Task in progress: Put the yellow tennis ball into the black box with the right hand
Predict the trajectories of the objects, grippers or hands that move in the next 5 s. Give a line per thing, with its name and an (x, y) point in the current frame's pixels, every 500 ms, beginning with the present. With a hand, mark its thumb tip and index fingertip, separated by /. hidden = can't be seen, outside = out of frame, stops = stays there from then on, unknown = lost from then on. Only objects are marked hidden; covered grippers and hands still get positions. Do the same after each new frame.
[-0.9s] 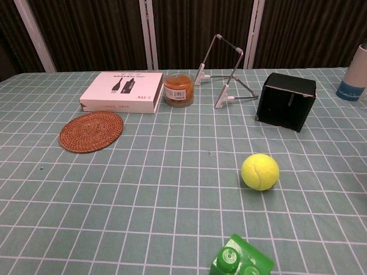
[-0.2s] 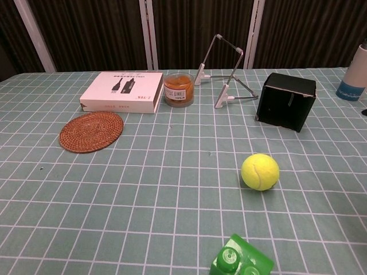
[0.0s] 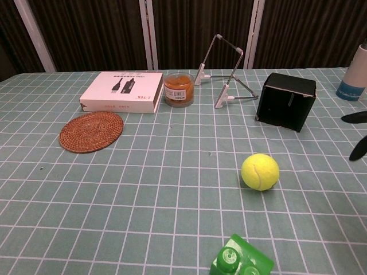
yellow tennis ball: (260, 172) (260, 172) (260, 172) (260, 172) (259, 164) (261, 155) (261, 145) (262, 141) (263, 139) (270, 132) (280, 124)
five-fingered robot hand: (351, 159)/(342, 119) (304, 213)/(287, 207) (259, 228)/(242, 216) (239, 222)/(219, 188) (243, 213)/(222, 167) (250, 200)/(231, 154) (254, 186)/(237, 144) (248, 181)/(232, 142) (246, 166)/(230, 131) (256, 161)/(240, 128) (266, 152)/(251, 121)

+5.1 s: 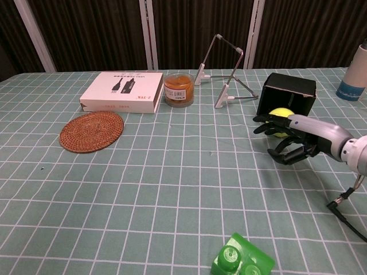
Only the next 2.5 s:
yellow tennis ball: (282, 122) (288, 113) (283, 106) stops
five-fingered robot hand: (268, 150)/(253, 119) (278, 137)/(262, 109) (281, 132)/(266, 104) (285, 132)/(269, 103) (304, 146)/(282, 106) outside

